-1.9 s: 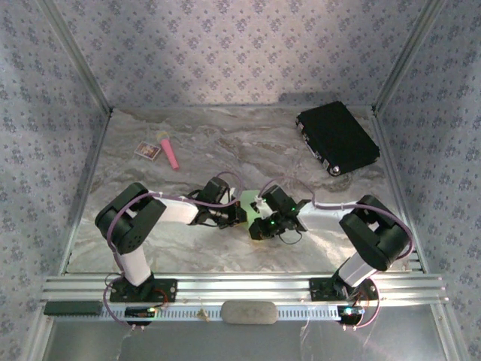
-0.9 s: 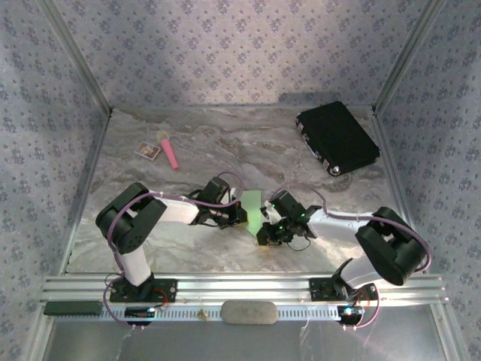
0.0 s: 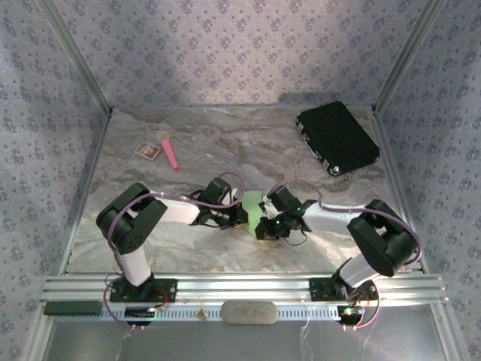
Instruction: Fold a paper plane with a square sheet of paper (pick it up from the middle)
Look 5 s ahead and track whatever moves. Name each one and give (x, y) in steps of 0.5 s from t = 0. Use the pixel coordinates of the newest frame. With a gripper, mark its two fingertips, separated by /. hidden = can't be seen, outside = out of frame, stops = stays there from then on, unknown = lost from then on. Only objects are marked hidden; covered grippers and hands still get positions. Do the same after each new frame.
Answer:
robot's left gripper: (248, 222)/(248, 222) (248, 221)/(248, 221) (246, 221)/(246, 221) (246, 220)/(246, 220) (246, 220)/(246, 220) (246, 219)/(246, 219) (249, 216)/(249, 216) (241, 216)/(241, 215) (234, 210)/(234, 210) (244, 210)/(244, 210) (246, 216)/(246, 216)
robot's right gripper: (257, 237)/(257, 237) (253, 232)/(254, 232) stops

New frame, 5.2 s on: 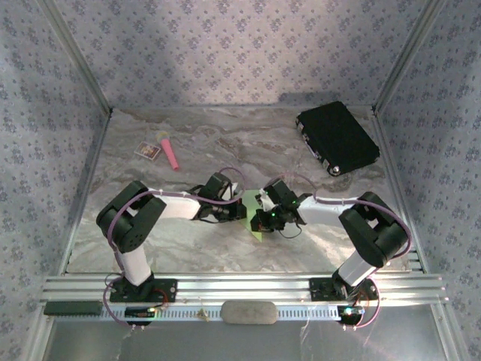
robot's left gripper: (246, 216)/(246, 216) (246, 215)/(246, 215) (246, 216)/(246, 216) (247, 216)/(247, 216) (247, 216)/(247, 216) (246, 215)/(246, 215) (245, 214)/(245, 214) (238, 212)/(238, 211) (226, 205)/(227, 205) (219, 203)/(225, 201) (217, 205)/(224, 203)
robot's right gripper: (252, 229)/(252, 229) (246, 227)/(246, 227) (252, 232)/(252, 232) (259, 239)/(259, 239) (263, 242)/(263, 242) (257, 231)/(257, 231) (256, 231)/(256, 231) (256, 231)/(257, 231) (256, 226)/(259, 226) (260, 214)/(266, 215) (258, 212)/(259, 212)

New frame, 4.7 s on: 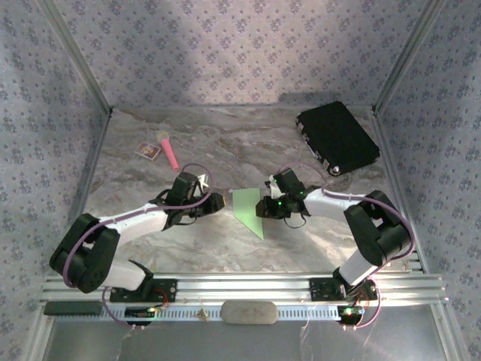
robot's left gripper: (217, 205)/(224, 203) (220, 206)/(229, 203) (230, 200)/(239, 195) (239, 199)/(242, 196) (233, 192)/(233, 192) stops
robot's right gripper: (257, 213)/(262, 214) (259, 212)/(260, 212) (261, 211)/(262, 211) (261, 210)/(263, 210) (263, 202)/(272, 202) (260, 212)/(272, 207) (257, 216)/(266, 210) (247, 224)/(254, 215) (248, 224)/(255, 214) (252, 221)/(256, 216) (253, 220)/(254, 218)

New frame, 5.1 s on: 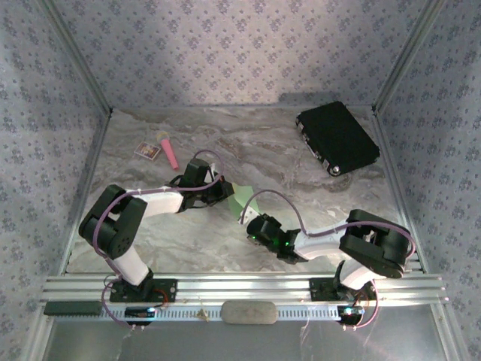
robot's left gripper: (234, 192)/(234, 192) (234, 192)/(235, 191) (223, 194)/(233, 187) (222, 195)/(230, 189) (229, 196)/(233, 193) (235, 194)/(237, 193) (238, 195)/(239, 194) (241, 194)/(242, 194) (239, 195)/(240, 195) (238, 196)/(240, 195) (241, 193)/(242, 192)
robot's right gripper: (253, 220)/(255, 218) (254, 219)/(255, 219) (253, 219)/(253, 219) (253, 215)/(253, 215) (248, 211)/(248, 211) stops

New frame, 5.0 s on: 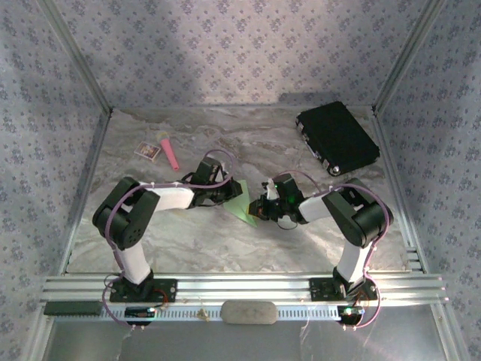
robot's right gripper: (247, 213)/(247, 213) (247, 212)/(247, 213) (246, 214)/(249, 215) (249, 217)/(251, 218) (253, 221)/(254, 221) (256, 224)/(256, 224) (257, 225)/(258, 225) (259, 227)/(259, 227) (257, 212)/(257, 212) (242, 211)/(242, 211) (246, 216)/(246, 216)

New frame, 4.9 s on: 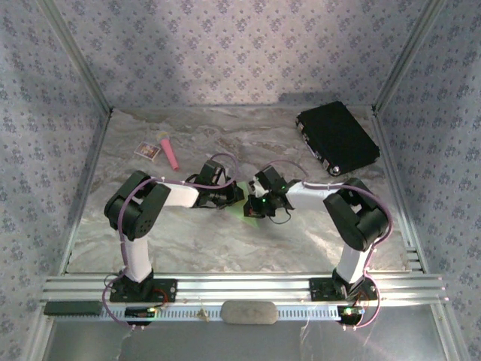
robot's left gripper: (243, 198)/(244, 198) (243, 198)/(243, 198) (243, 199)/(243, 198) (243, 200)/(244, 200) (243, 199)/(243, 199) (242, 199)/(243, 199) (242, 199)/(243, 199) (242, 197)/(242, 196) (246, 205)/(246, 205) (242, 202)/(242, 202) (235, 194)/(235, 194)
robot's right gripper: (245, 215)/(245, 215) (247, 216)/(247, 216) (252, 221)/(252, 221) (258, 227)/(258, 227) (264, 233)/(264, 233) (245, 213)/(245, 213) stops

